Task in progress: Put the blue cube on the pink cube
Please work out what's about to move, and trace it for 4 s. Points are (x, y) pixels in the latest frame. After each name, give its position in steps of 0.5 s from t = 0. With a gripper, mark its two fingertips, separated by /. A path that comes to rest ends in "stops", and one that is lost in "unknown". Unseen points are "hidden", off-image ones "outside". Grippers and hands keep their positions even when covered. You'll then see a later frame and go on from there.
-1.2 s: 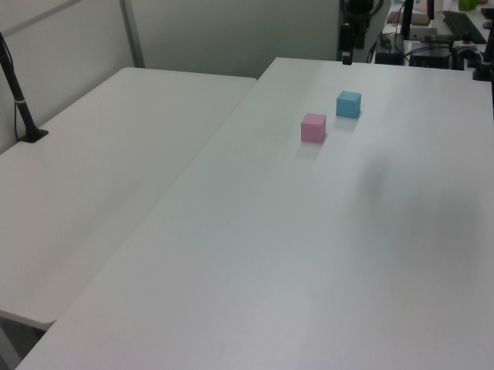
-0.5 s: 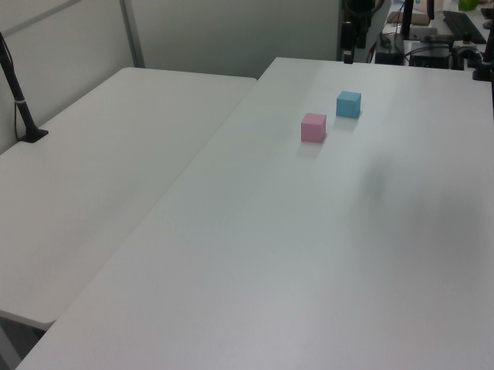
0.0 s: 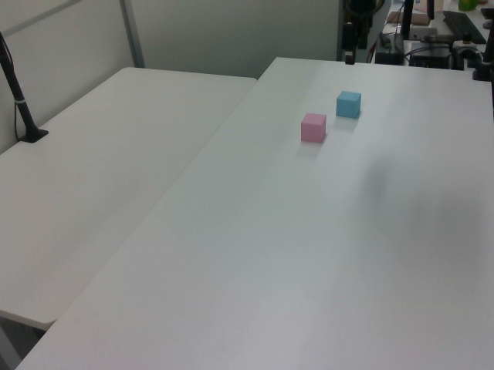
blue cube: (348, 105) (348, 105) (348, 105) (348, 104) (348, 104) (331, 101) (312, 97) (313, 107) (316, 109)
gripper: (362, 50)/(351, 64) (365, 52)/(357, 67) (365, 74)/(356, 89) (364, 91)/(355, 107) (362, 101)/(354, 116) (347, 93)/(341, 101) (322, 97)/(316, 105) (324, 108)/(319, 117) (329, 102)/(320, 118)

